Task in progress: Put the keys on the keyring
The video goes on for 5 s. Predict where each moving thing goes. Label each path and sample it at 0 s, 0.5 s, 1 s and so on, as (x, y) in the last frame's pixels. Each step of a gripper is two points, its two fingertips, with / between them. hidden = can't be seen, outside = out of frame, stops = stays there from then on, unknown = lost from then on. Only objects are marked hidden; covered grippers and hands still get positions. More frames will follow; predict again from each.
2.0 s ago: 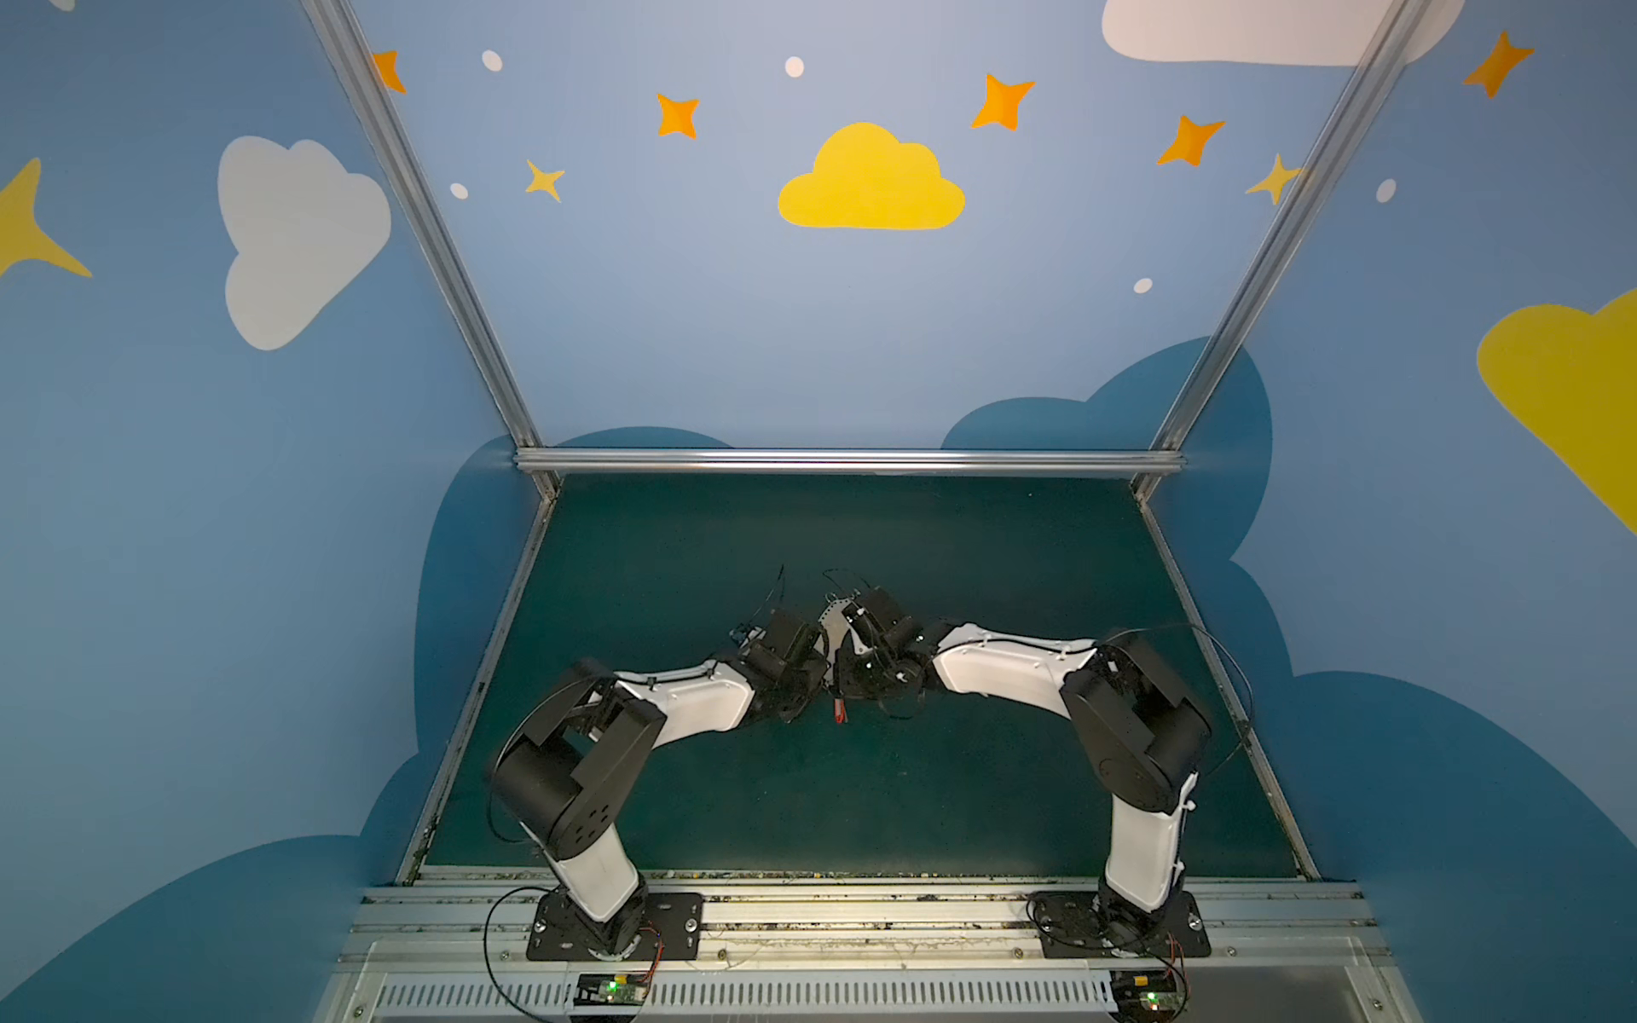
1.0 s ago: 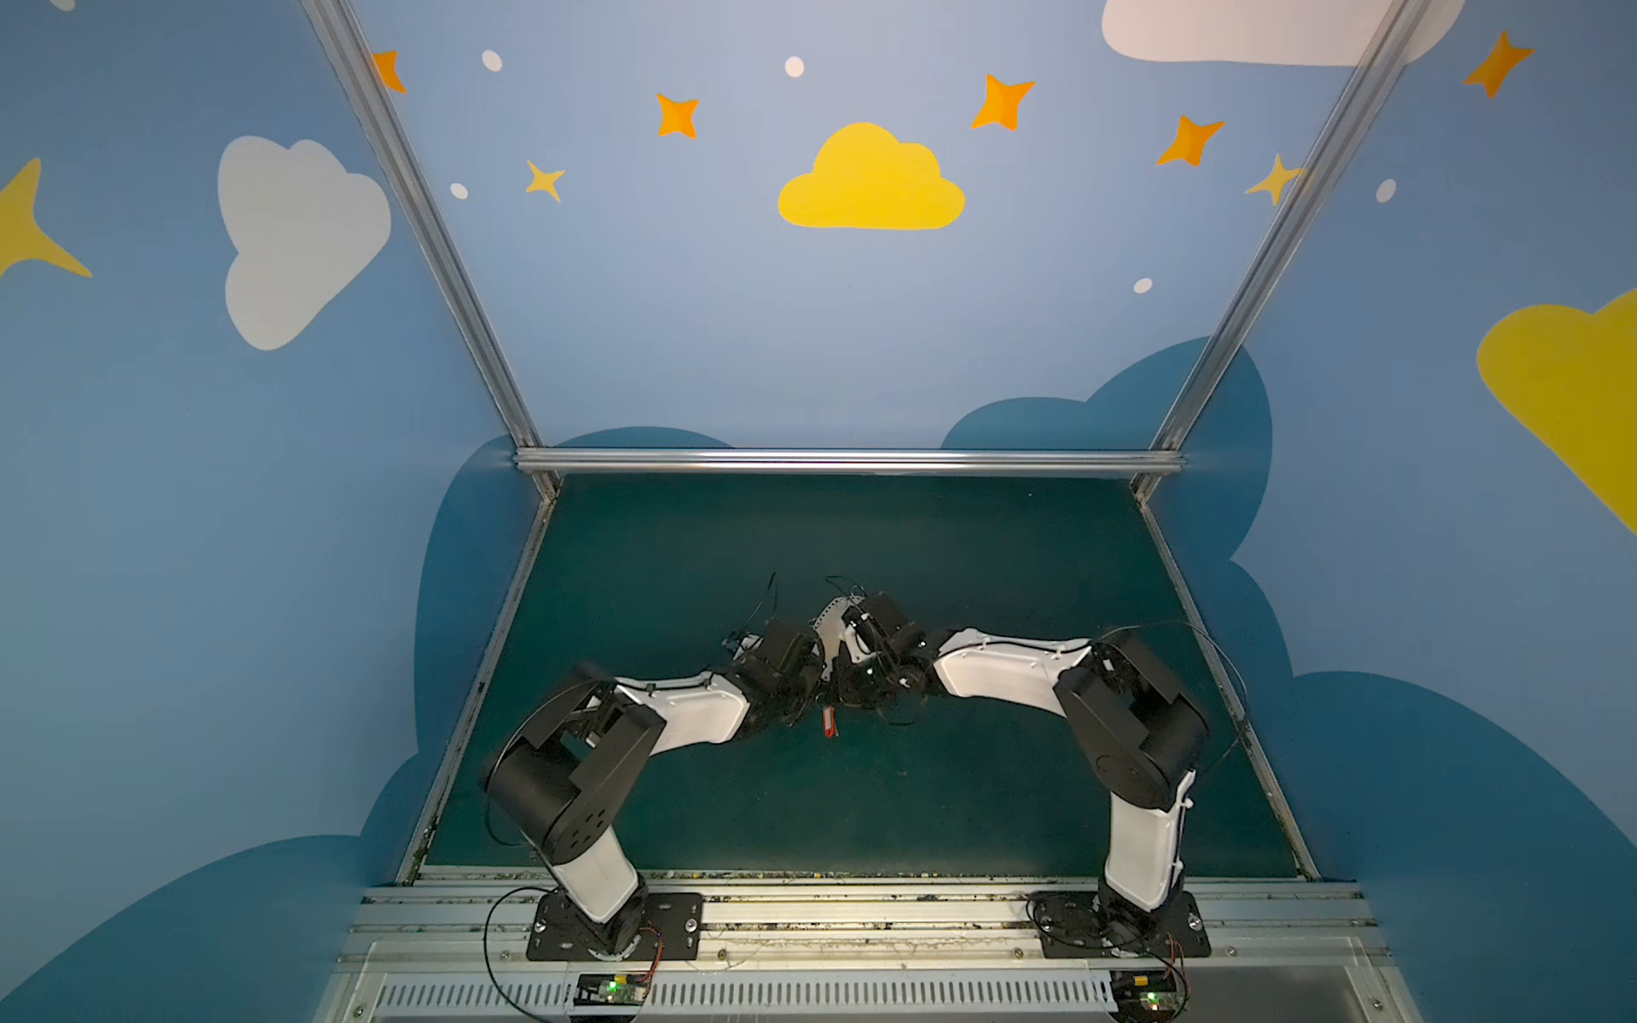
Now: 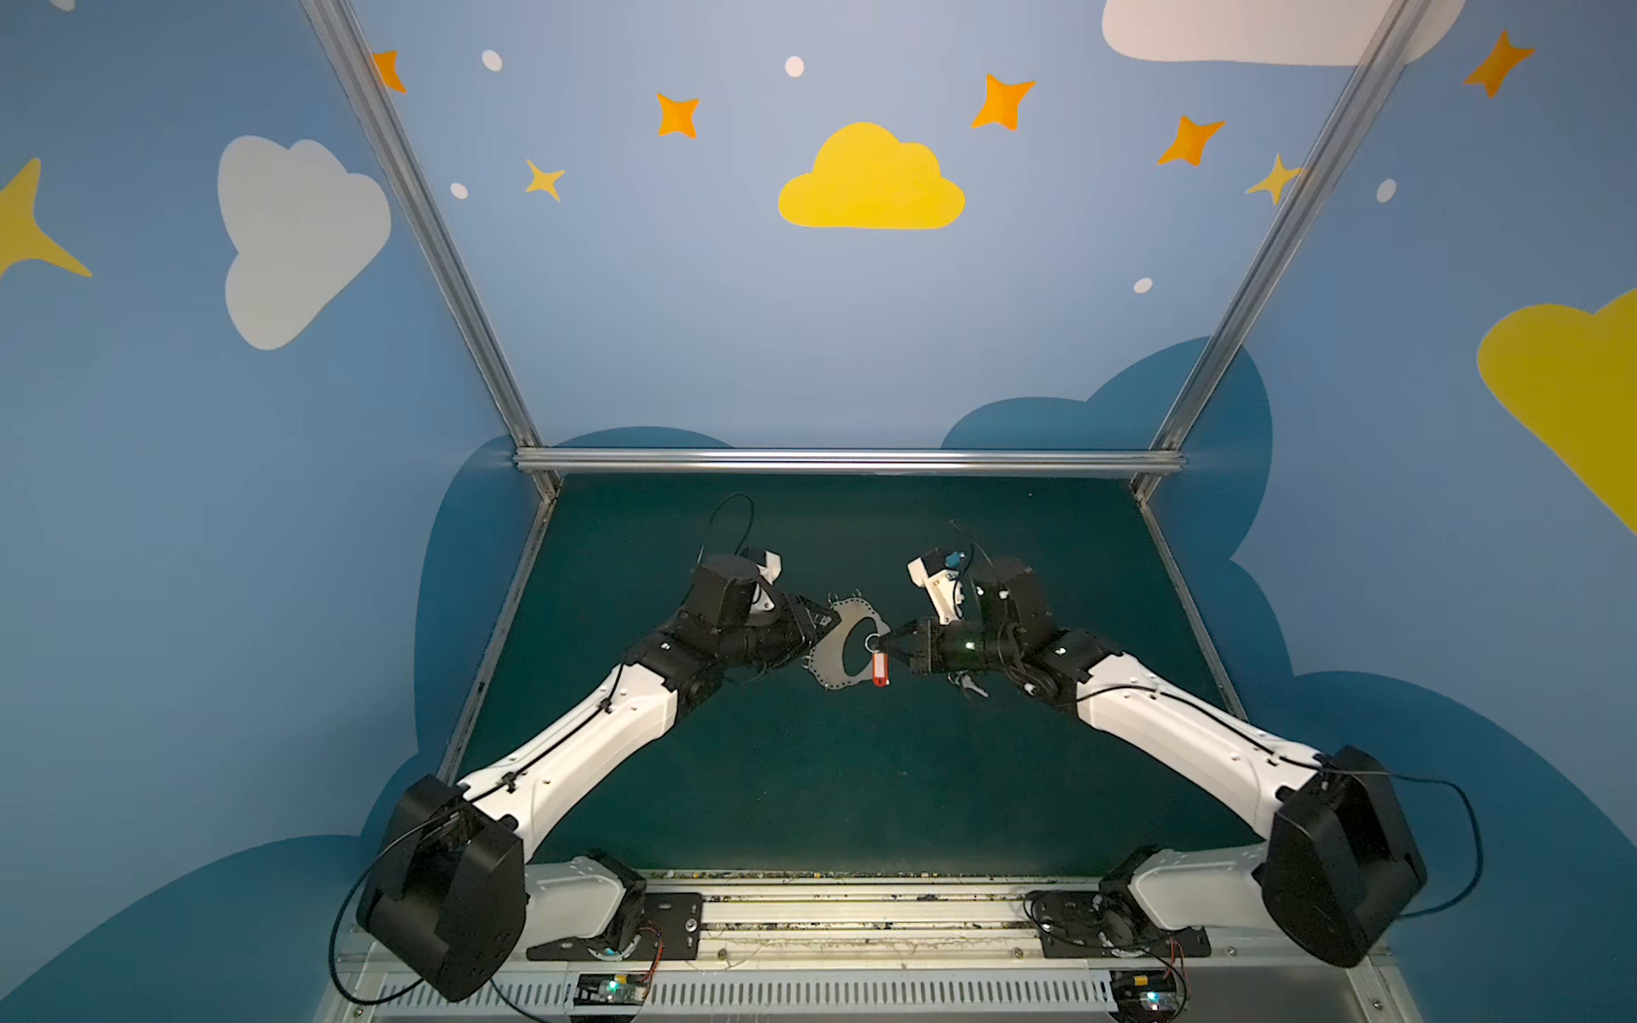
key with red tag: (880, 665) (884, 650) (885, 645) (883, 629) (891, 629) (898, 634) (895, 633) (900, 632) (904, 640) (905, 656) (908, 659)
left gripper: (839, 614)/(829, 632) (875, 614)/(874, 621) (885, 612)/(885, 617) (885, 607)/(885, 614) (887, 606)/(887, 614) (892, 609)/(892, 616) (883, 605)/(882, 615) (869, 600)/(866, 615) (859, 612)/(855, 629) (846, 637)/(839, 657) (838, 654)/(829, 673)
right gripper: (870, 639)/(872, 647) (891, 620)/(896, 639) (897, 614)/(903, 635) (902, 612)/(905, 623) (910, 609)/(910, 617) (898, 605)/(898, 613) (901, 604)/(901, 611) (909, 605)/(909, 612) (913, 616)/(914, 624) (913, 638)/(915, 645) (912, 642)/(914, 650)

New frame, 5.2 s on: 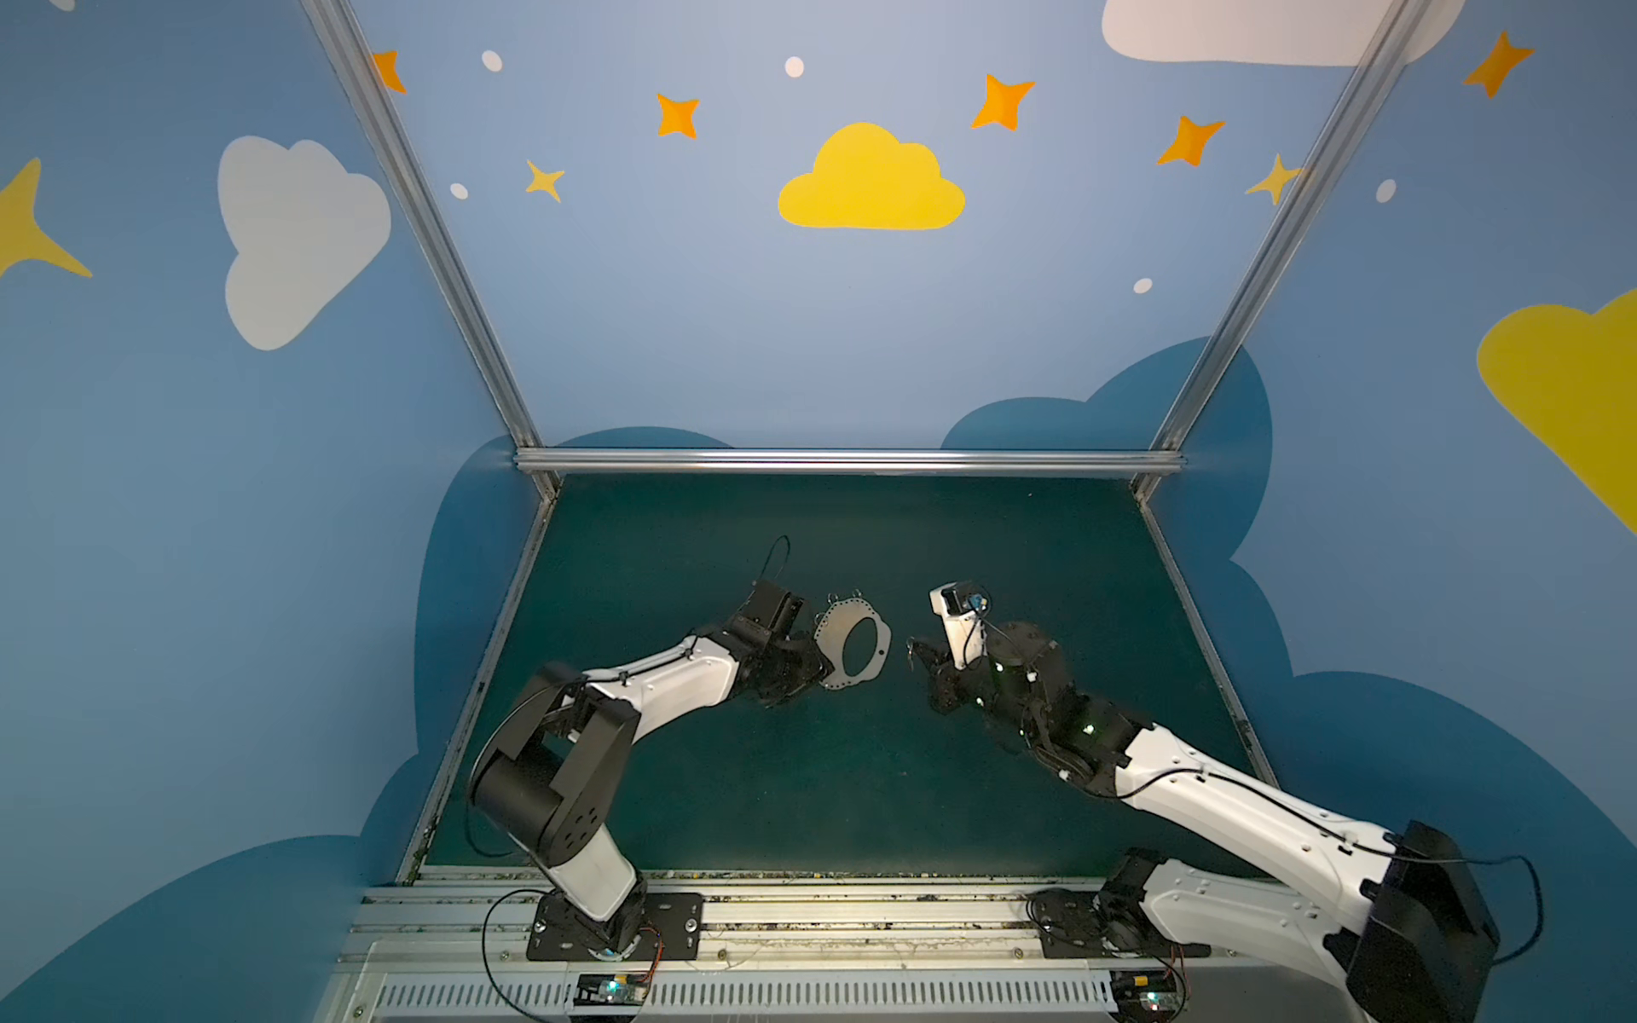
key with red tag: (911, 657) (895, 688) (894, 692) (893, 696) (885, 701) (877, 705) (863, 703) (848, 687) stops
right gripper: (911, 642)/(913, 650) (903, 670)/(905, 678) (900, 674)/(903, 682) (898, 678)/(900, 685) (891, 686)/(893, 693) (884, 693)/(887, 701) (863, 689)/(865, 696) (850, 674)/(853, 682) (846, 670)/(849, 677) stops

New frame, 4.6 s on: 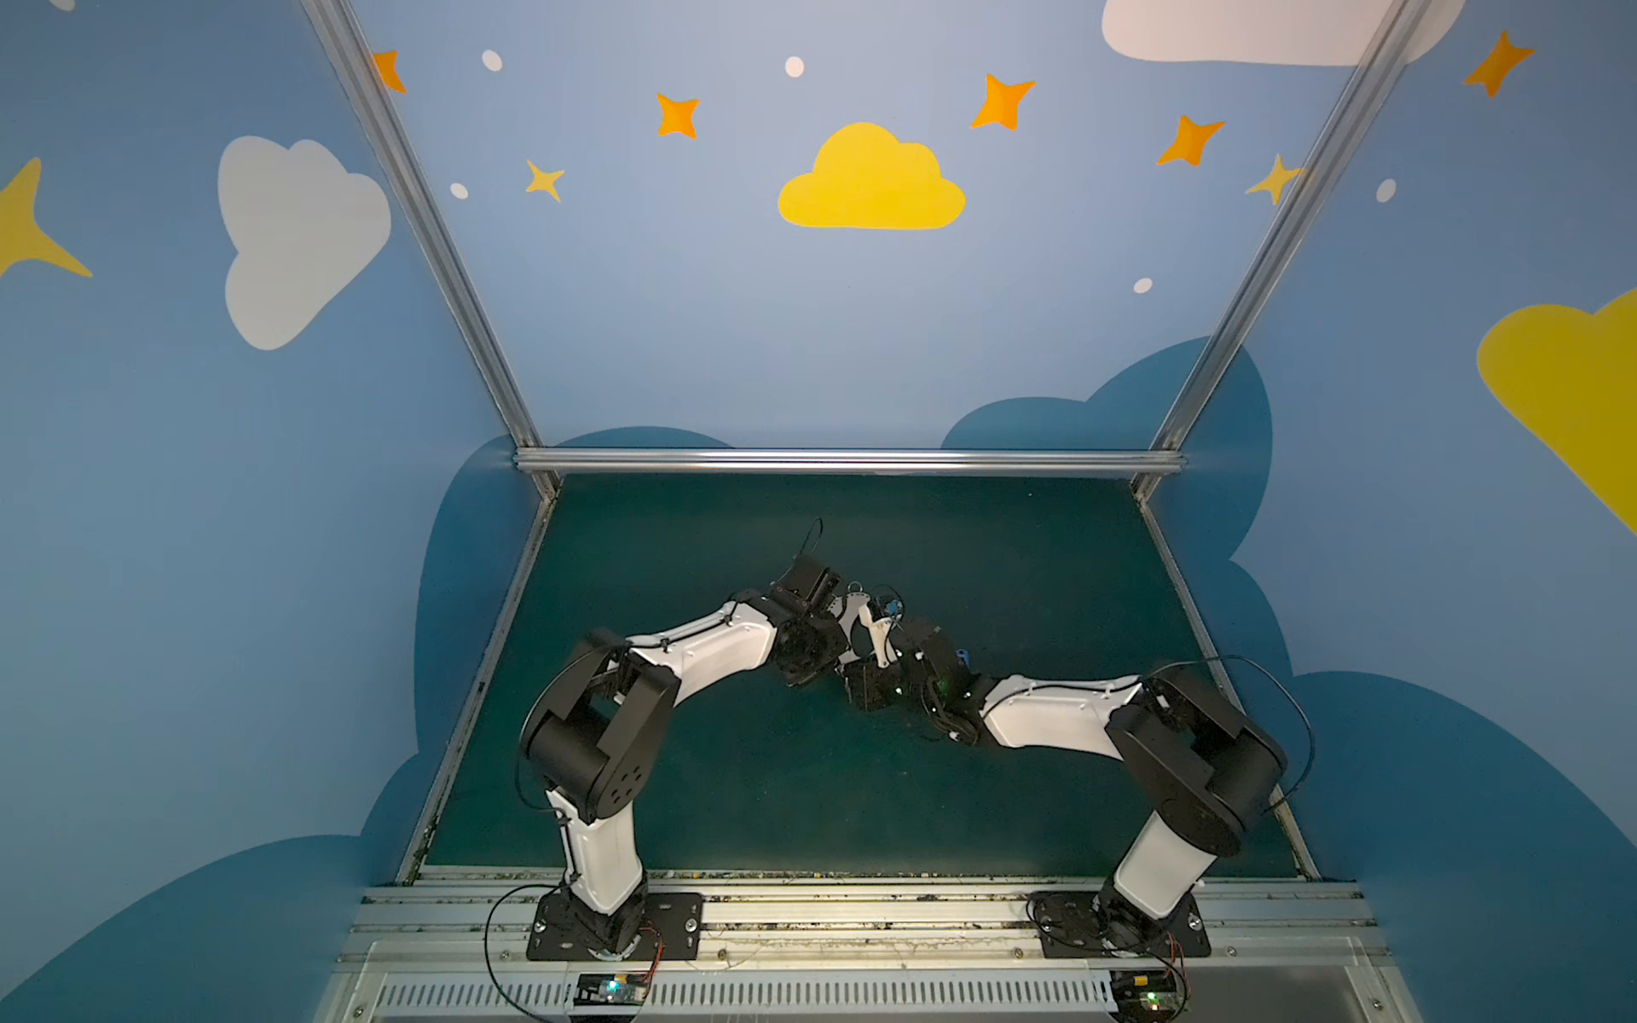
grey metal keyring plate: (852, 634) (852, 634) (852, 632) (845, 633) (841, 634) (839, 634) (836, 634) (832, 650) (829, 659) (832, 668) (828, 643)
key with red tag: (844, 680) (836, 680) (836, 678) (827, 679) (821, 679) (820, 676) (818, 673) (812, 679) (805, 680) (817, 659) (830, 644)
left gripper: (839, 660)/(831, 670) (834, 662)/(826, 673) (834, 662)/(829, 673) (826, 662)/(821, 673) (820, 662)/(815, 672) (818, 659)/(813, 670) (816, 657)/(811, 668) (830, 651)/(824, 661) (841, 636)/(835, 646) (826, 618)/(821, 630) (830, 605)/(824, 620)
right gripper: (842, 665)/(844, 673) (834, 668)/(836, 675) (836, 665)/(836, 673) (828, 667)/(830, 674) (822, 666)/(825, 674) (819, 663)/(822, 671) (816, 660)/(818, 668) (813, 668)/(815, 675) (811, 668)/(813, 675) (828, 642)/(829, 650) (842, 623)/(842, 631)

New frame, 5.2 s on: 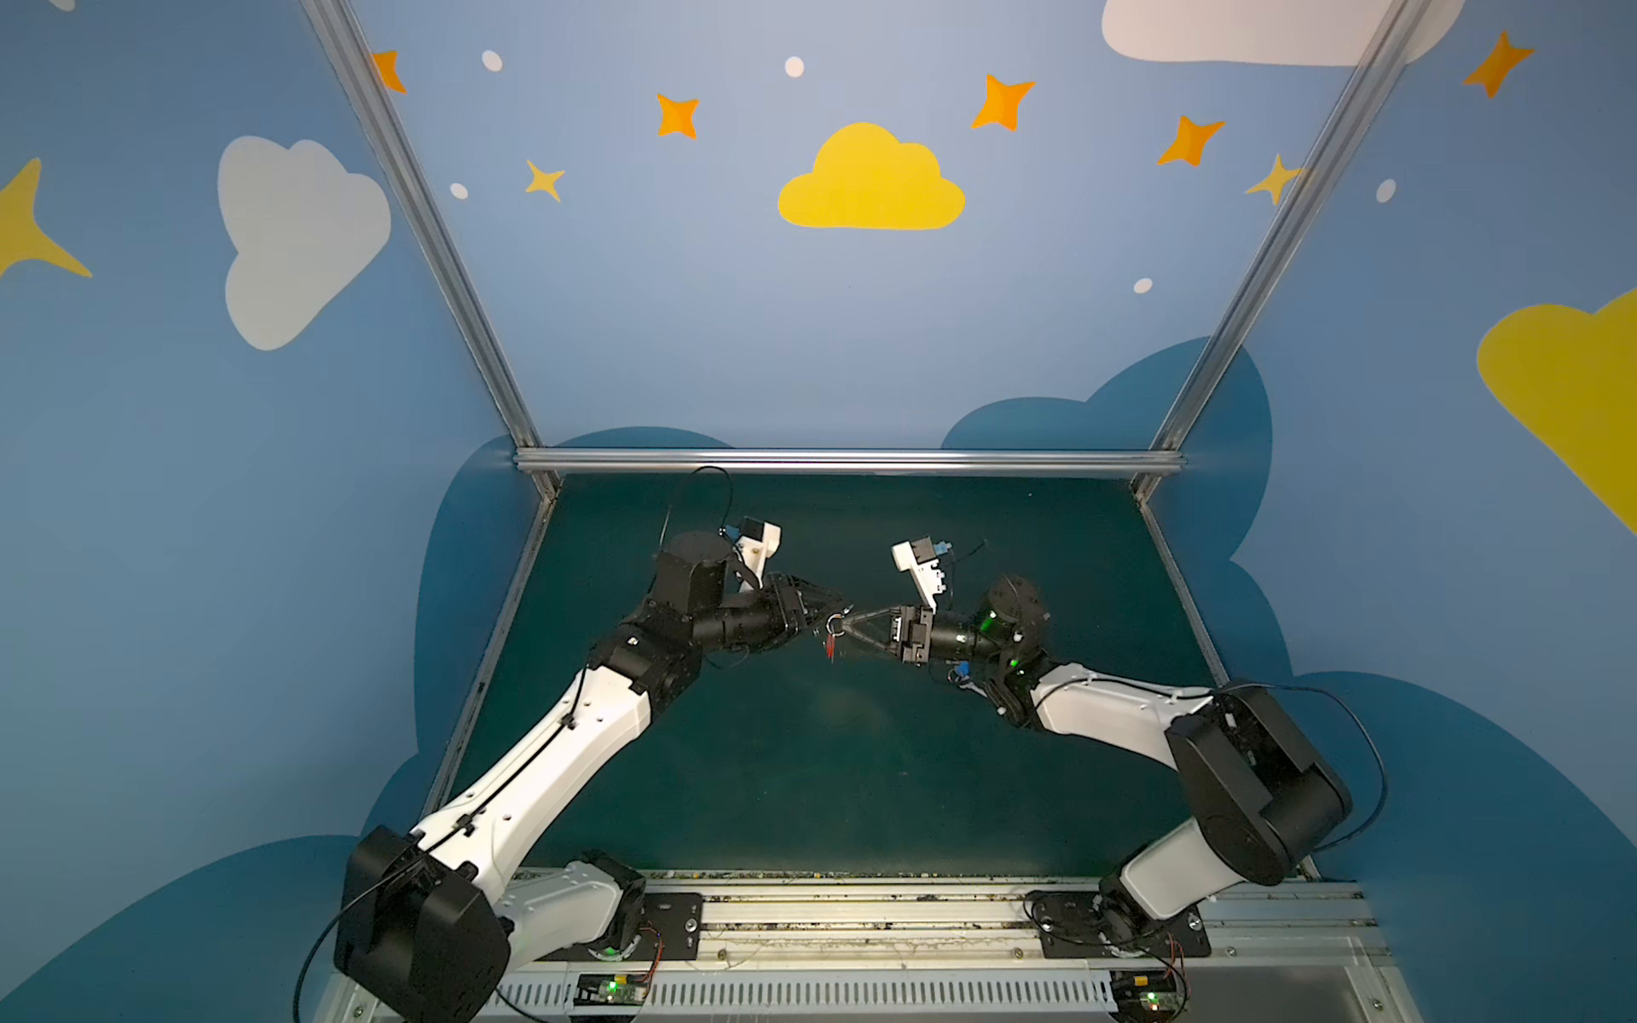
grey metal keyring plate: (824, 621) (857, 634) (854, 647) (858, 638) (862, 642) (848, 655) (842, 693) (869, 664) stops
right gripper: (844, 619)/(844, 627) (849, 609)/(849, 616) (857, 601)/(857, 609) (873, 602)/(874, 613) (885, 568)/(890, 583) (860, 608)/(863, 621) (852, 638)/(855, 658) (868, 627)/(871, 642) (872, 608)/(872, 615) stops

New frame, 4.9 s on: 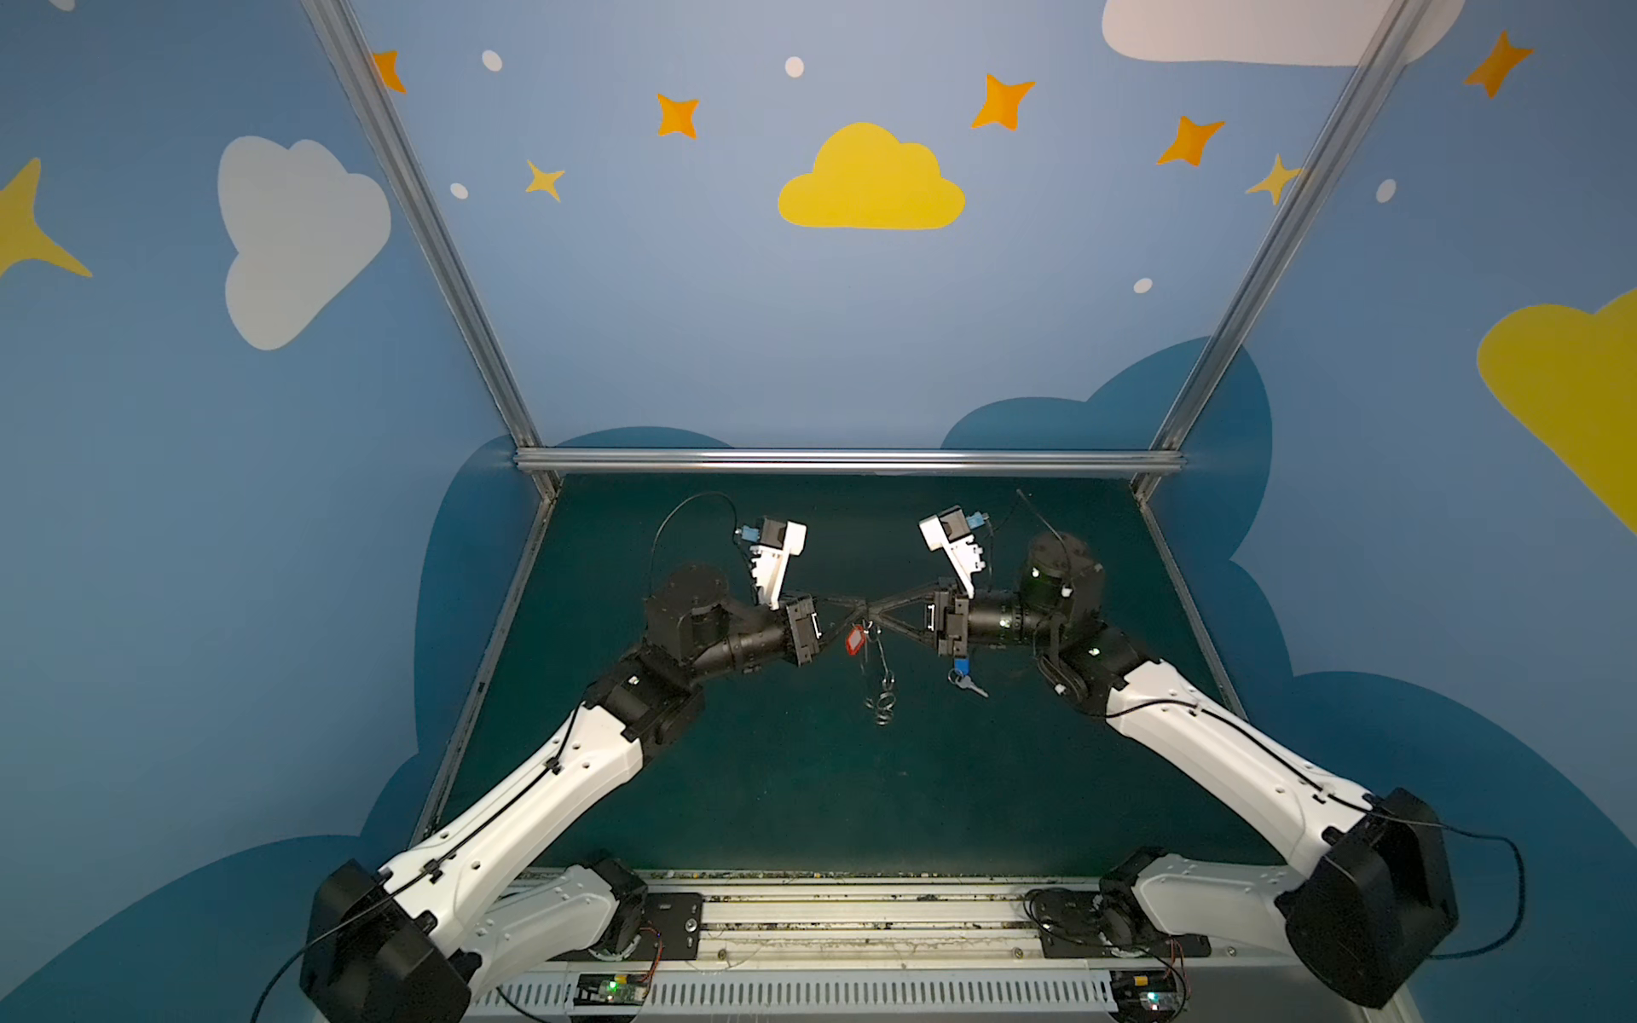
key with red tag: (854, 637) (849, 639) (857, 639) (873, 631) (879, 629) (882, 630) (875, 640) (877, 655) stops
left gripper: (864, 601)/(859, 621) (864, 601)/(857, 621) (865, 613)/(859, 634) (897, 645)/(891, 662) (902, 626)/(895, 650) (897, 621)/(892, 639) (886, 630)/(881, 644) (882, 651)/(877, 663) stops
right gripper: (870, 609)/(870, 616) (867, 609)/(867, 616) (881, 612)/(881, 620) (900, 606)/(900, 614) (900, 606)/(901, 613) (902, 602)/(906, 611) (905, 604)/(910, 617) (899, 619)/(902, 630) (888, 627)/(895, 644) stops

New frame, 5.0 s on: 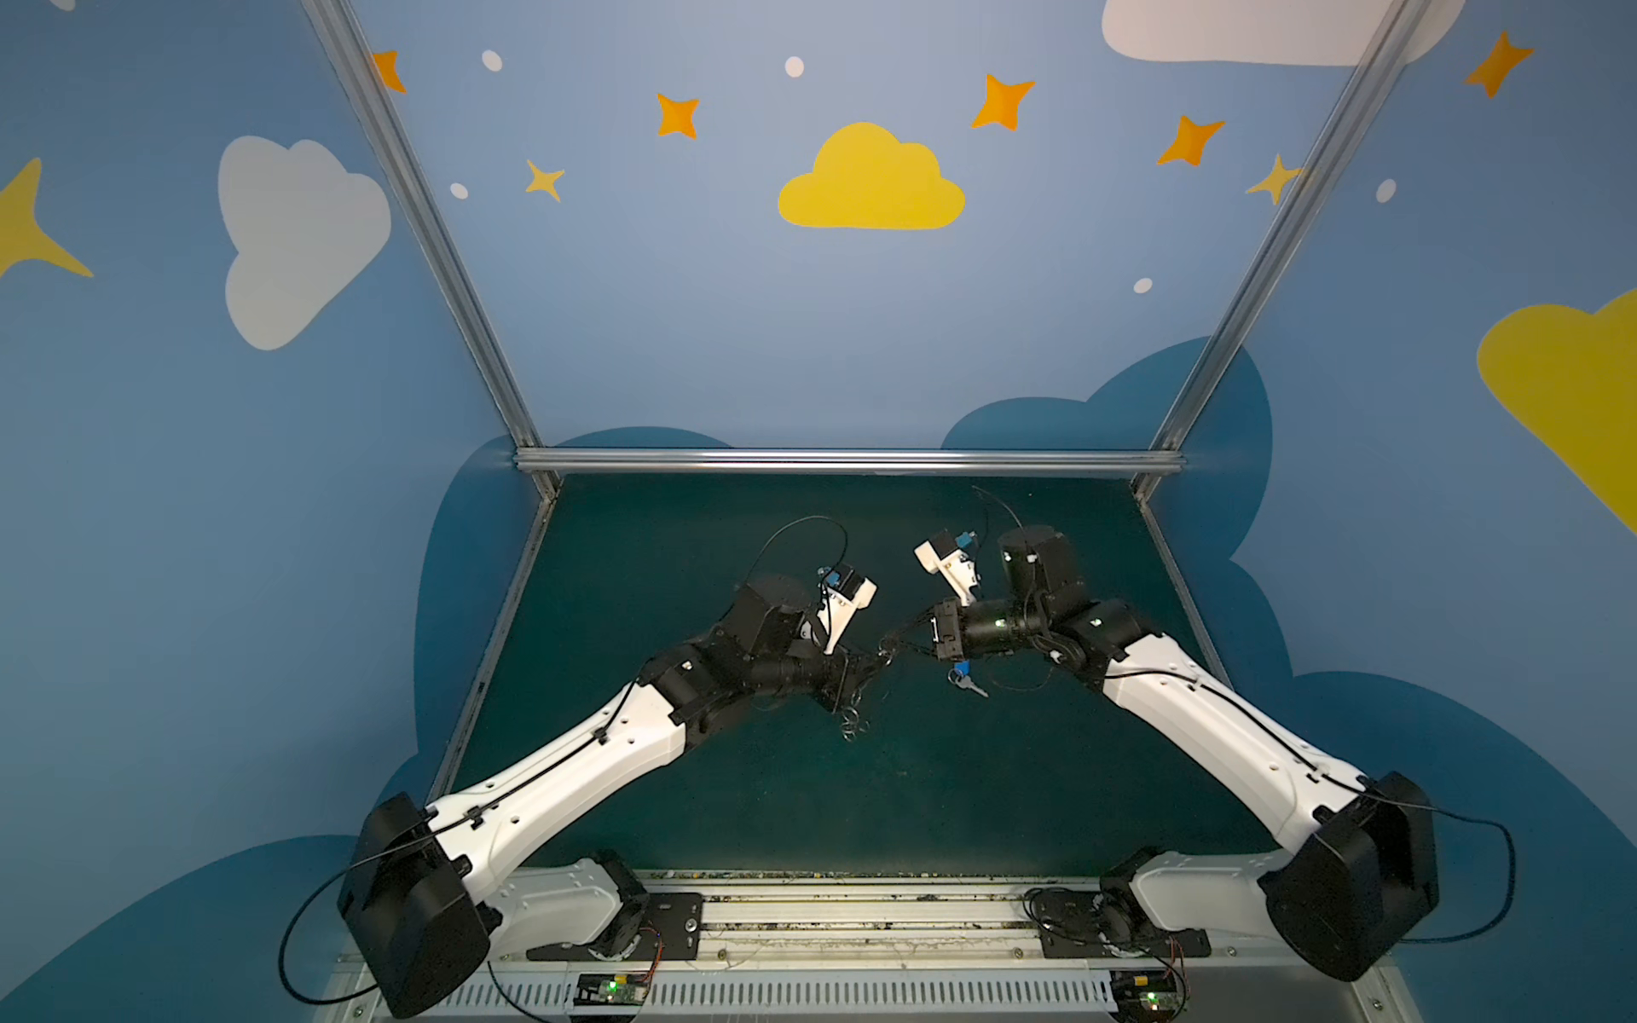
grey metal keyring plate: (857, 691) (859, 691) (864, 691) (860, 681) (849, 661) (869, 659) stops
key with red tag: (872, 662) (868, 656) (869, 652) (868, 644) (861, 630) (896, 643) (929, 649) stops
left gripper: (875, 660)/(870, 670) (864, 657)/(857, 674) (850, 657)/(839, 683) (834, 659)/(824, 688) (821, 655)/(815, 686) (825, 655)/(822, 685) stops
right gripper: (890, 637)/(895, 647) (883, 636)/(888, 644) (878, 635)/(883, 643) (866, 628)/(871, 636) (861, 610)/(866, 617) (911, 627)/(916, 634) (946, 620)/(957, 634) (944, 653)/(960, 670) (937, 676)/(957, 695) (936, 680)/(966, 698) (940, 684)/(969, 700)

